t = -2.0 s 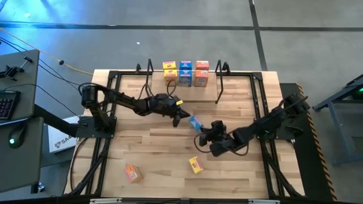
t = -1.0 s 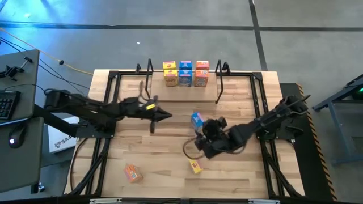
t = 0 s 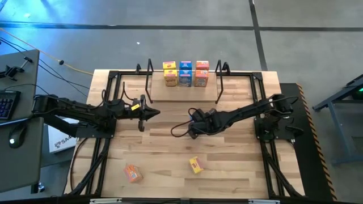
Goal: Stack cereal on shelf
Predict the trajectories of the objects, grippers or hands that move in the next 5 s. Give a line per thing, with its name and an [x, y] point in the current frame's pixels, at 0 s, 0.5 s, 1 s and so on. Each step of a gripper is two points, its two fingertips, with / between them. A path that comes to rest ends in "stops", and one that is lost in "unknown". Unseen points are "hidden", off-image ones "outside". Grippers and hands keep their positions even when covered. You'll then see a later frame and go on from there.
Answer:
blue cereal box: [196, 120] hidden [184, 90] stops
robot's right gripper: [195, 123]/[200, 119] [187, 117]/[189, 111] [185, 95]/[185, 89] [183, 94]/[184, 88] [183, 92]/[184, 85] [180, 86]/[181, 76] [183, 92]/[184, 87] [184, 103]/[185, 103] [191, 110]/[191, 110] [191, 113]/[191, 113] [191, 114]/[191, 114]

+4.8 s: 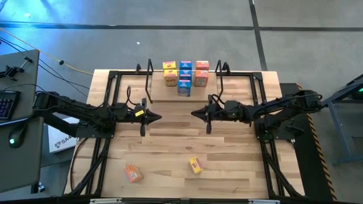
yellow cereal box: [196, 165] [196, 165] [196, 165] [196, 165] [196, 165] [196, 165] [196, 165] [197, 164] [195, 165] [184, 157] hidden
robot's left gripper: [162, 117]/[162, 117] [162, 119]/[162, 119] [162, 120]/[162, 120] [162, 120]/[162, 120] [162, 123]/[162, 123] [162, 128]/[162, 128] [162, 129]/[162, 129] [162, 130]/[162, 130] [161, 132]/[161, 132] [160, 129]/[160, 129] [156, 128]/[156, 128]
robot's right gripper: [191, 114]/[191, 113] [191, 114]/[191, 114] [191, 114]/[191, 114] [191, 114]/[191, 114] [191, 116]/[191, 116] [192, 130]/[192, 129] [193, 170]/[198, 158] [192, 171]/[202, 162] [193, 170]/[201, 164] [188, 163]/[192, 158] [171, 134]/[171, 127]

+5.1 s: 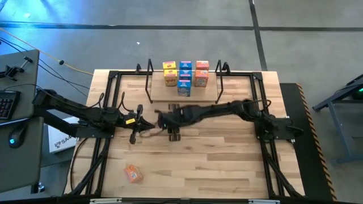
yellow cereal box: hidden hidden hidden hidden [164, 117] [164, 117] [164, 117] [164, 117] [168, 90] [169, 86] [169, 85]
robot's left gripper: [155, 127]/[155, 127] [153, 123]/[153, 123] [152, 121]/[152, 122] [152, 119]/[152, 121] [156, 118]/[156, 118] [161, 113]/[161, 120] [165, 106]/[164, 116] [164, 109]/[163, 117] [168, 89]/[168, 96] [168, 84]/[168, 90] [168, 81]/[168, 88]
robot's right gripper: [169, 128]/[169, 122] [165, 117]/[165, 111] [165, 120]/[165, 113] [167, 121]/[167, 110] [178, 123]/[178, 122] [183, 126]/[183, 126] [187, 127]/[187, 127] stops

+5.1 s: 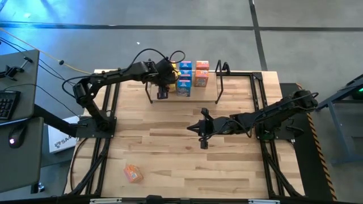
robot's left gripper: [168, 81]/[169, 88] [168, 81]/[168, 88] [169, 83]/[169, 90] [169, 79]/[169, 89] [169, 90]/[168, 97] [169, 117]/[169, 117] [168, 131]/[168, 131] [150, 148]/[150, 148] [132, 159]/[130, 168] [130, 162]/[125, 174] [134, 162]/[128, 173]
robot's right gripper: [187, 129]/[187, 129] [187, 129]/[187, 129] [187, 129]/[187, 129] [187, 129]/[187, 129] [187, 128]/[187, 128] [184, 134]/[184, 134] [182, 143]/[182, 143] [189, 142]/[189, 142] [188, 144]/[188, 144] stops

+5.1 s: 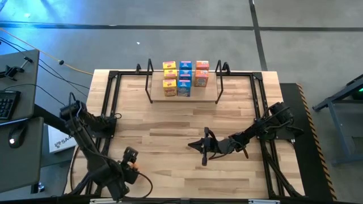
robot's left gripper: [135, 161]/[130, 172] [137, 164]/[131, 175] [136, 165]/[131, 176] [137, 165]/[132, 177] [138, 166]/[132, 179] [137, 164]/[130, 180] [132, 160]/[128, 172] [135, 162]/[132, 169] [134, 161]/[131, 170] [137, 160]/[132, 169] [138, 163]/[134, 172]

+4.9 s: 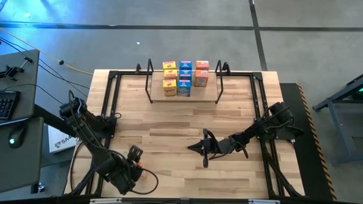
orange cereal box: [136, 169] [138, 171] [141, 173] [143, 173] [143, 172] [143, 169] [144, 166] [144, 165] [157, 158] [173, 150] [186, 144]
robot's left gripper: [138, 161]/[133, 170] [138, 164]/[136, 171] [140, 168]/[140, 175] [136, 169]/[136, 173] [134, 161]/[134, 163] [136, 158]/[136, 160] [130, 155]/[131, 157] [130, 150]/[131, 152] [131, 151]/[131, 153] [141, 153]/[141, 154] [158, 147]/[158, 147]
robot's right gripper: [188, 148]/[188, 148] [183, 152]/[183, 152] [169, 172]/[169, 163] [148, 186]/[153, 171] [142, 182]/[148, 168] [143, 175]/[148, 165] [143, 172]/[147, 164] [143, 170]/[146, 163] [156, 166]/[159, 159] [183, 154]/[186, 148] [185, 145]/[187, 141]

